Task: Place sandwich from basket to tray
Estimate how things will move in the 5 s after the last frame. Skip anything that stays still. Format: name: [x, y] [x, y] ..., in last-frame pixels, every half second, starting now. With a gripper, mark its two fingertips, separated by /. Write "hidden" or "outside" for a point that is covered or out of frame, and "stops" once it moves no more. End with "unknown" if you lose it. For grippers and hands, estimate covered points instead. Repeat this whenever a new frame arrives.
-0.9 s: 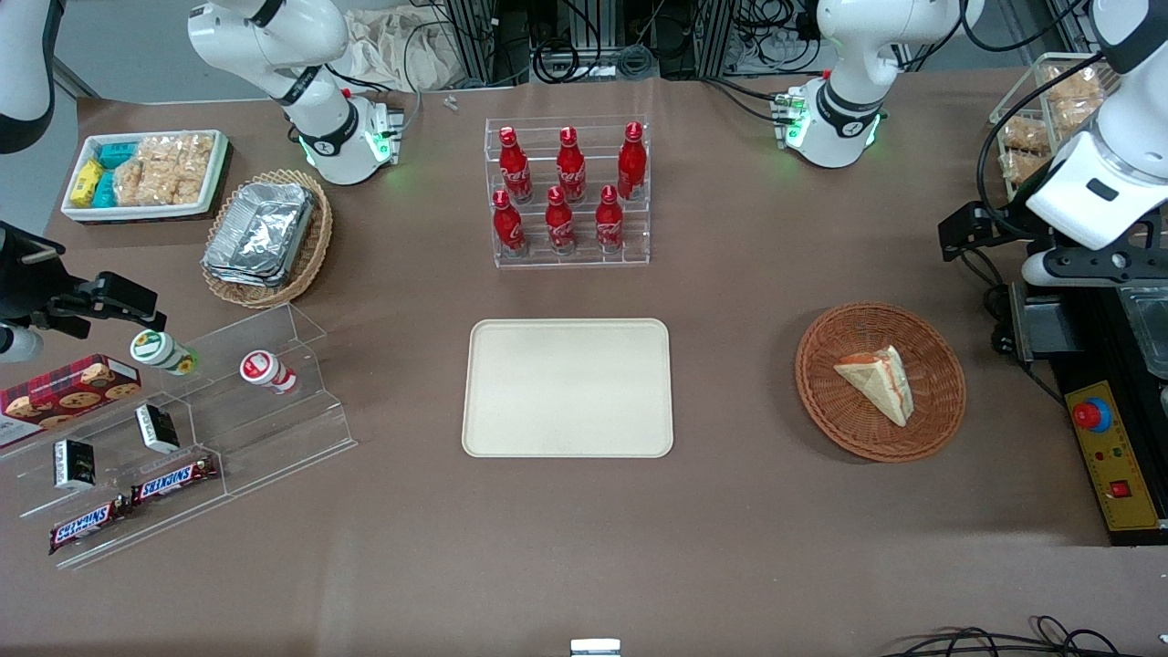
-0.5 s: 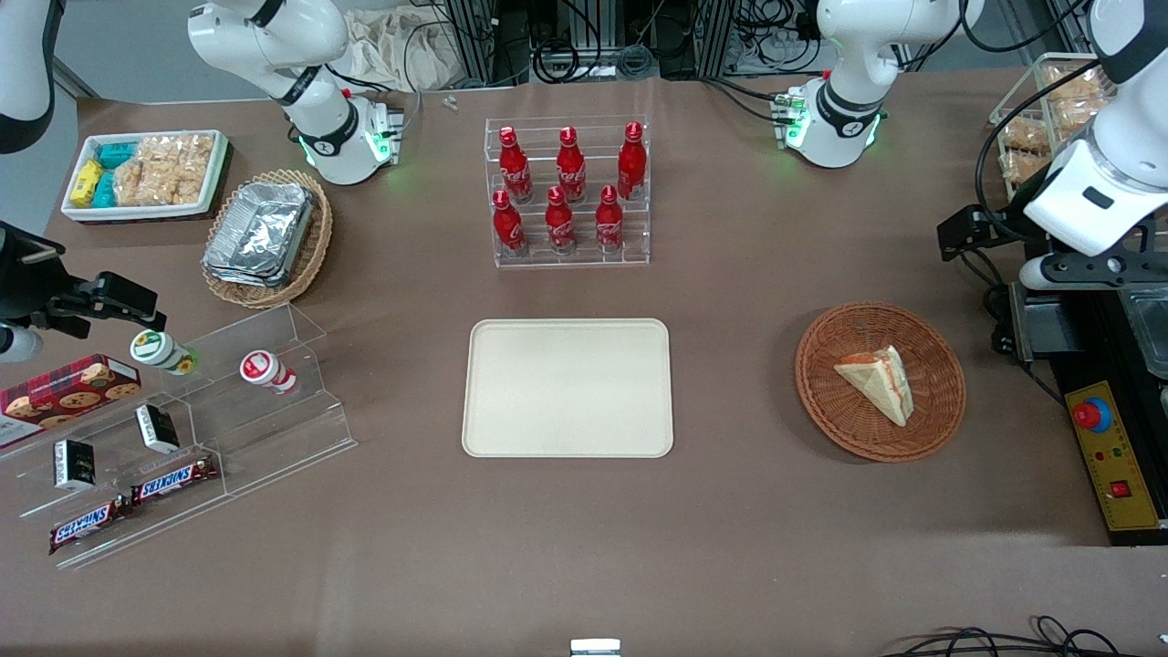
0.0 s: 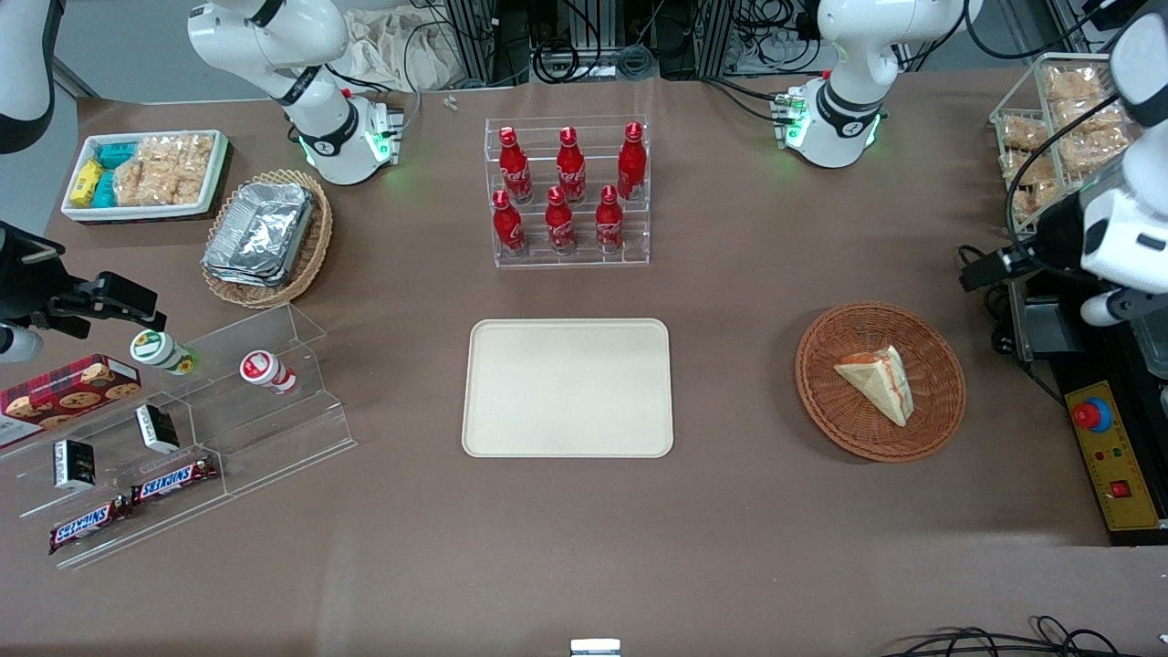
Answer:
triangular sandwich: [880, 381] [880, 381] [880, 381] [880, 381] [880, 381] [883, 365] [868, 342] [744, 347] [660, 365] [635, 387] [635, 387]
gripper: [969, 295]/[1030, 274] [931, 334]/[972, 298] [897, 359]/[931, 324] [875, 380]/[906, 348] [870, 382]/[892, 359] [886, 377]/[897, 367] [871, 328]/[882, 325] [742, 319]/[754, 320] [651, 343]/[662, 344] [631, 370]/[641, 371] [628, 372]/[643, 372]

